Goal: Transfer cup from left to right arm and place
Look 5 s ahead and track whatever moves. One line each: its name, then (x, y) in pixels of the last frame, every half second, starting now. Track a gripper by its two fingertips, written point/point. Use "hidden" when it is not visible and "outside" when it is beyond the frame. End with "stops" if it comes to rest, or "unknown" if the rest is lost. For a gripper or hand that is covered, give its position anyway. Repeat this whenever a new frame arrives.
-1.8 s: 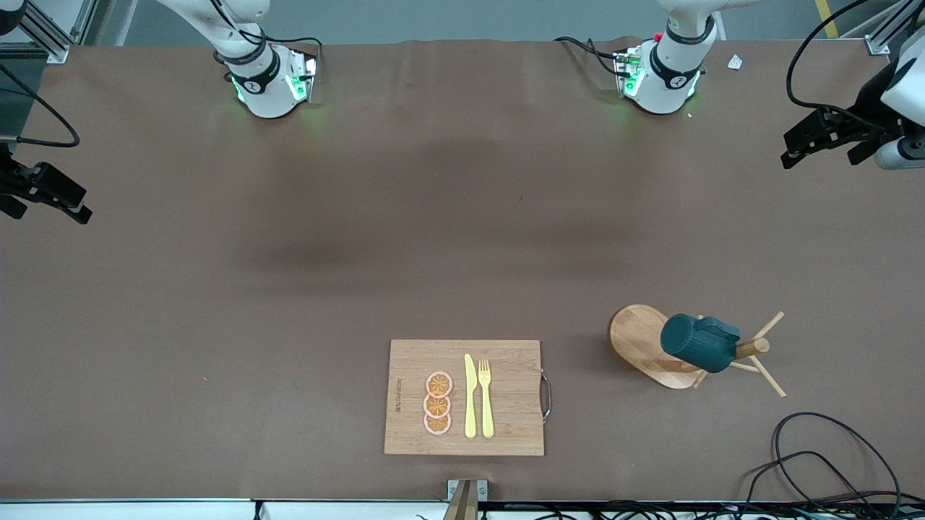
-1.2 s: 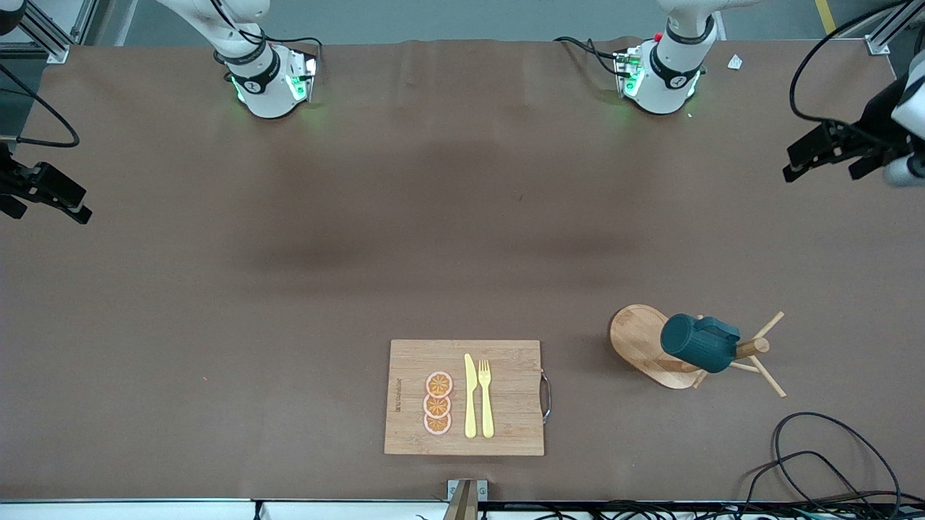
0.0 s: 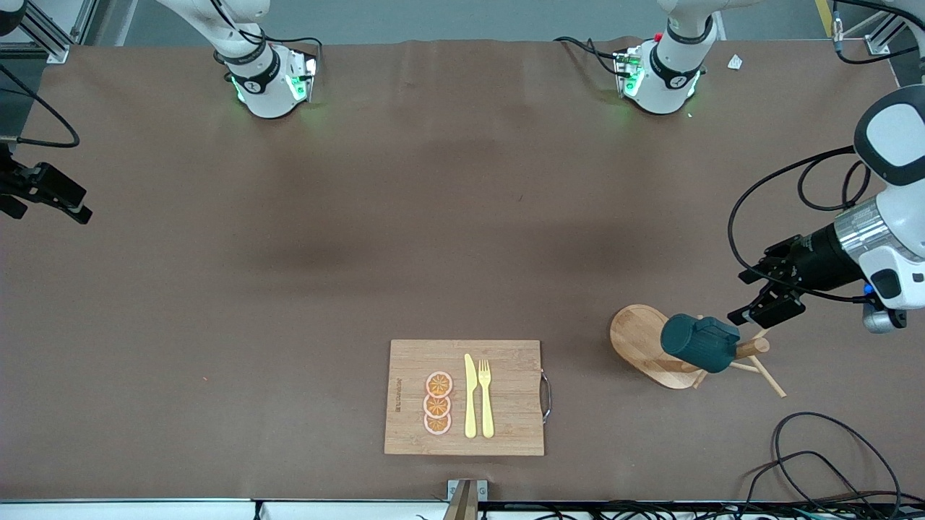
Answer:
dark teal cup: (699, 342) (699, 342) (699, 342) (699, 342) (699, 343) (699, 343) (698, 345) (694, 348) (622, 326) (550, 304) (504, 293)
robot's left gripper: (734, 318)/(743, 281) (734, 327)/(735, 286) (730, 347)/(726, 305) (720, 355)/(713, 313) (712, 361)/(705, 319) (703, 365)/(697, 323) (701, 366)/(695, 325) (699, 366)/(693, 330) (657, 355)/(657, 318) (542, 316)/(557, 284) (474, 294)/(501, 273)

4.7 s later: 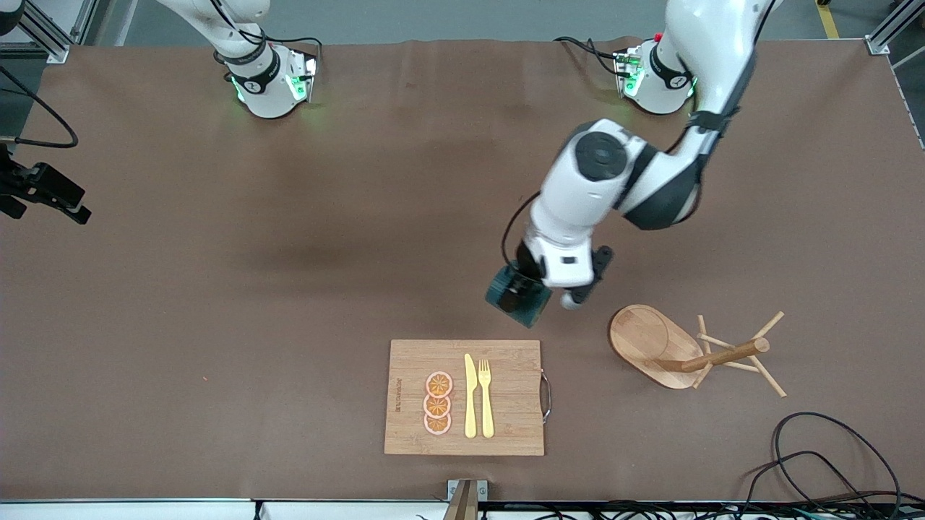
dark teal cup: (517, 295) (494, 292) (471, 289) (459, 286) stops
robot's left gripper: (503, 305)/(524, 279) (461, 291)/(491, 275) (440, 285)/(474, 277) (445, 289)/(478, 284) (444, 288)/(476, 283) (429, 264)/(466, 258) (418, 207)/(453, 193) (420, 168)/(455, 147) (491, 197)/(531, 169) (597, 231)/(644, 202) (687, 236)/(741, 215)
robot's right gripper: (25, 214)/(85, 219) (25, 214)/(85, 219) (24, 214)/(84, 220) (25, 215)/(85, 220) (28, 220)/(87, 225) (55, 215)/(112, 218) (104, 247)/(158, 246) (136, 261)/(185, 262) (199, 283)/(244, 290) (308, 281)/(348, 296) (409, 287)/(445, 307)

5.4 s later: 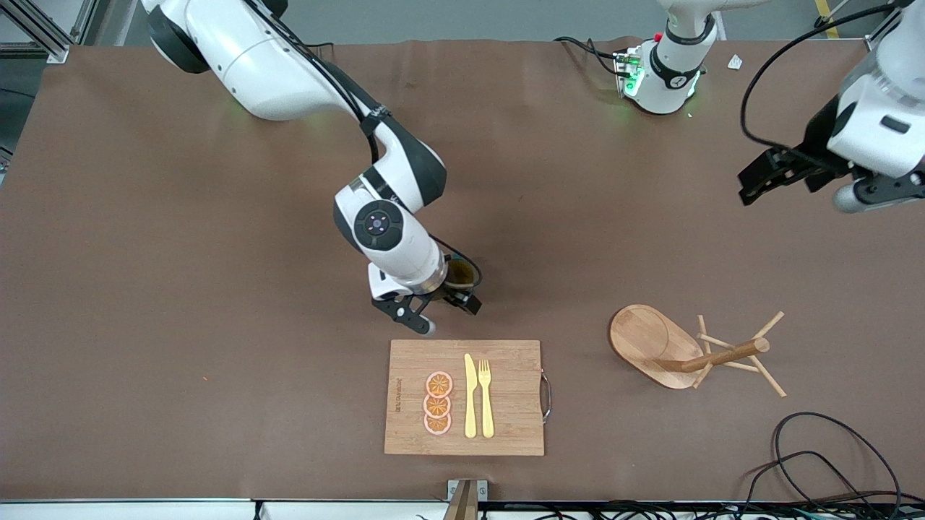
dark teal cup: (457, 282) (457, 282) (456, 282) (441, 289) (383, 310) (252, 345) (223, 341) (226, 333) stops
robot's left gripper: (746, 199)/(806, 187) (795, 170)/(862, 170) (790, 170)/(856, 171) (788, 170)/(855, 171) (794, 169)/(861, 169) (799, 168)/(865, 168) (793, 169)/(859, 170) (788, 168)/(854, 170) (789, 167)/(854, 168) (785, 168)/(850, 170) (765, 170)/(830, 174)
robot's right gripper: (435, 290)/(470, 309) (453, 284)/(487, 300) (465, 291)/(478, 296) (459, 298)/(461, 298) (397, 318)/(400, 318) (257, 342)/(260, 342) (230, 333)/(232, 332) (231, 321)/(233, 320) (210, 330)/(238, 321) (147, 320)/(198, 309) (74, 256)/(136, 252)

